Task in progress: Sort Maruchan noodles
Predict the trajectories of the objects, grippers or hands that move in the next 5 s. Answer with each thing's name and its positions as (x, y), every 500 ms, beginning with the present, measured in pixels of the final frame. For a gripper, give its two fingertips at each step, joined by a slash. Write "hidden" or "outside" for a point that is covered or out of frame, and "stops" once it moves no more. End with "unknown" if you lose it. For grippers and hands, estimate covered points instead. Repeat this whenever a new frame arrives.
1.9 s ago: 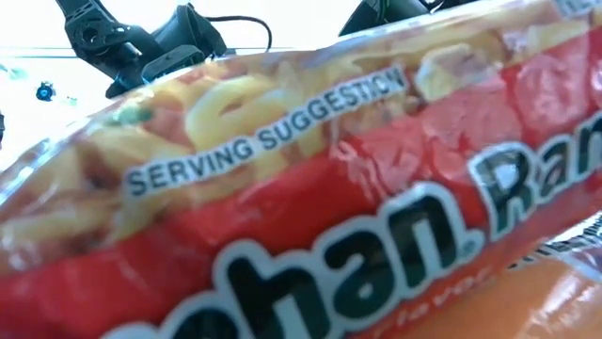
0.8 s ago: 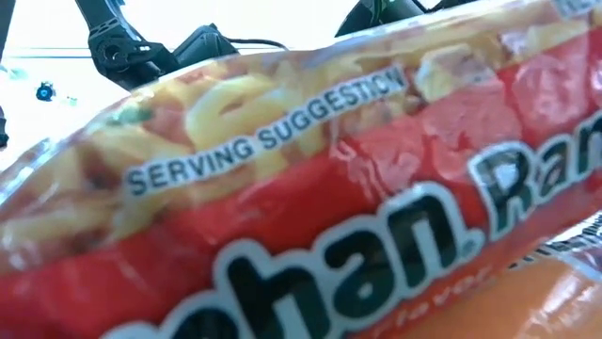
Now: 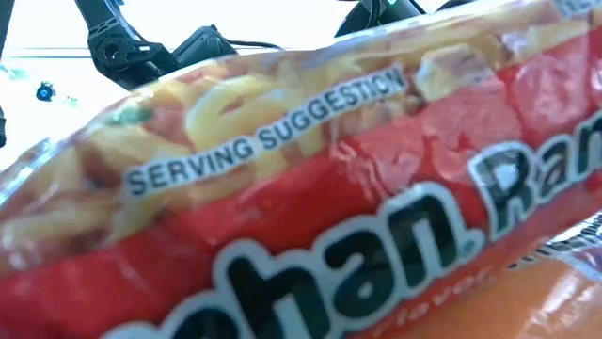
robot's left gripper: (262, 211)/(262, 200) (265, 199)/(265, 196) (281, 172)/(281, 169) (305, 141)/(305, 137) (289, 158)/(289, 155) (239, 166)/(239, 163) (236, 181)/(235, 168) (239, 196)/(237, 178) (240, 198)/(238, 180) (252, 212)/(256, 194) (260, 216)/(267, 197)
robot's right gripper: (284, 220)/(300, 220) (308, 213)/(323, 220) (334, 201)/(348, 215) (365, 207)/(375, 226) (358, 206)/(368, 222) (335, 199)/(352, 206) (340, 249)/(358, 247) (319, 194)/(337, 198) (317, 235)/(337, 232) (322, 262)/(341, 255) (323, 265)/(341, 256)

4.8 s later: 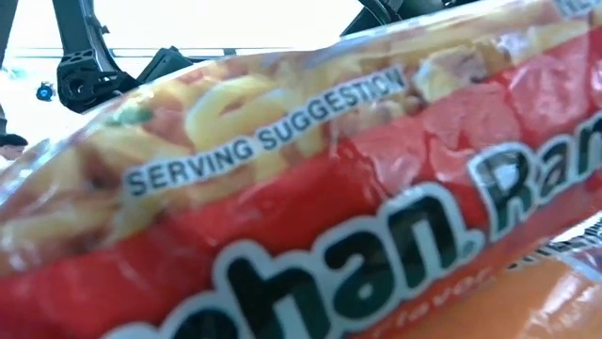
robot's left gripper: (253, 220)/(259, 203) (284, 218)/(290, 196) (289, 213)/(293, 198) (287, 199)/(288, 186) (290, 159)/(290, 147) (312, 125)/(312, 117) (297, 145)/(300, 142) (294, 168)/(298, 167) (300, 179)/(304, 178) (291, 180)/(298, 176) (303, 154)/(306, 142)
robot's right gripper: (323, 264)/(341, 256) (323, 263)/(340, 253) (320, 239)/(336, 230) (324, 211)/(337, 213) (340, 200)/(349, 213) (331, 104)/(340, 133) (349, 127)/(357, 145) (343, 146)/(355, 152) (340, 149)/(353, 155) (349, 157)/(362, 162) (378, 151)/(390, 156)

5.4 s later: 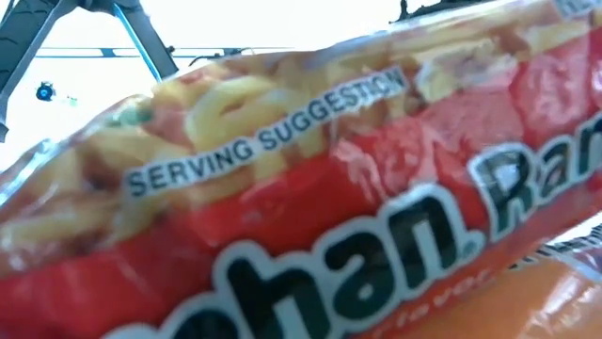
red Maruchan beef ramen packet: (322, 188) (322, 188) (322, 188) (314, 183) (300, 174) (297, 180) (289, 171) (284, 166) (284, 170) (288, 174) (321, 174)
robot's left gripper: (319, 112)/(312, 92) (301, 86)/(284, 57) (220, 112)/(193, 69) (109, 80)/outside outside outside outside (60, 198)/(11, 158) outside outside (200, 285)/(177, 278)
robot's right gripper: (447, 140)/(459, 143) (498, 131)/(516, 139) (392, 91)/(415, 133) (348, 110)/(381, 165) (320, 115)/(356, 179) (308, 83)/(343, 162) (306, 79)/(340, 159) (308, 78)/(342, 158) (307, 78)/(342, 158) (306, 78)/(342, 158) (284, 104)/(317, 166)

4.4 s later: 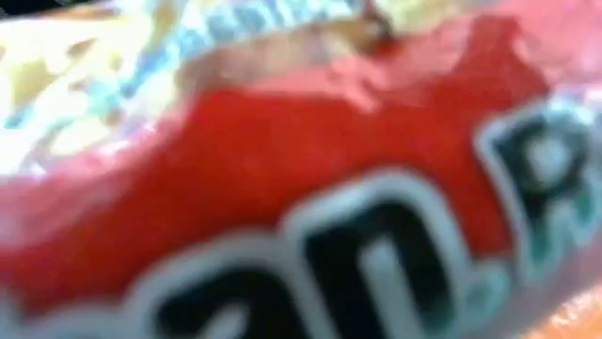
red Maruchan beef ramen packet: (284, 174) (317, 174) (349, 174) (355, 183) (321, 206) (293, 223) (290, 218) (287, 214) (287, 212) (287, 208) (286, 204)
robot's left gripper: outside (181, 293)/(154, 285) (254, 257)/(243, 252) (288, 243)/(282, 240) (280, 184)/(282, 185) (257, 163)/(257, 160) (253, 203)/(255, 202) (228, 224)/(229, 224) (224, 227)/(224, 227) stops
robot's right gripper: (306, 79)/(341, 158) (292, 96)/(325, 163) (285, 136)/(322, 186) (329, 125)/(370, 171) (297, 159)/(324, 184) (327, 154)/(352, 175) (330, 173)/(354, 191) (332, 176)/(355, 192) (307, 157)/(339, 187) (293, 171)/(331, 207) (275, 159)/(313, 204)

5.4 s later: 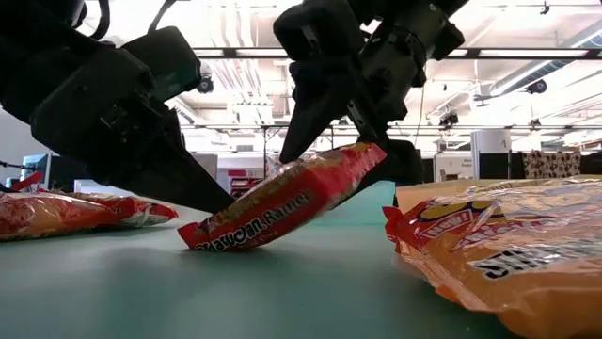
red Maruchan beef ramen packet: (286, 201) (289, 195) (292, 191) (299, 192) (316, 182) (332, 172) (375, 149) (412, 134) (432, 158) (433, 177) hidden
robot's left gripper: (225, 221)/(227, 221) (230, 215)/(232, 215) (236, 206)/(238, 205) (242, 178)/(244, 177) (236, 144)/(238, 142) (224, 141)/(226, 141) (234, 152)/(237, 154) (245, 168)/(249, 171) (235, 179)/(239, 183) (237, 175)/(241, 179) (243, 174)/(248, 177)
robot's right gripper: (281, 160)/(317, 204) (284, 163)/(317, 202) (287, 166)/(316, 198) (293, 169)/(312, 192) (301, 168)/(318, 189) (336, 158)/(346, 173) (384, 139)/(384, 144) (421, 125)/(421, 121) (444, 154)/(441, 149) (448, 177)/(442, 172) (441, 180)/(435, 174)

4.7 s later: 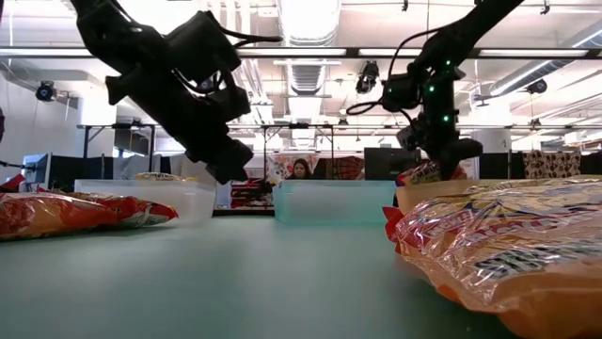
yellow noodle packet: hidden hidden hidden hidden hidden hidden (531, 202) (496, 204) (436, 208) (377, 211) (364, 211)
robot's left gripper: (240, 173)/(244, 177) (244, 173)/(249, 177) (244, 173)/(248, 177) (263, 186)/(266, 187) (265, 170)/(266, 168) (251, 151)/(251, 145) (238, 144)/(237, 136) (244, 134)/(242, 126) (261, 100)/(259, 91) (265, 91)/(263, 81) (273, 101)/(271, 84)
robot's right gripper: (446, 182)/(440, 178) (431, 171)/(427, 163) (423, 163)/(422, 155) (370, 154)/(376, 150) (368, 135)/(377, 138) (459, 129)/(481, 138) (513, 157)/(535, 157) (558, 195)/(576, 188) (446, 198)/(455, 210) (371, 136)/(381, 158) (401, 241)/(409, 240)

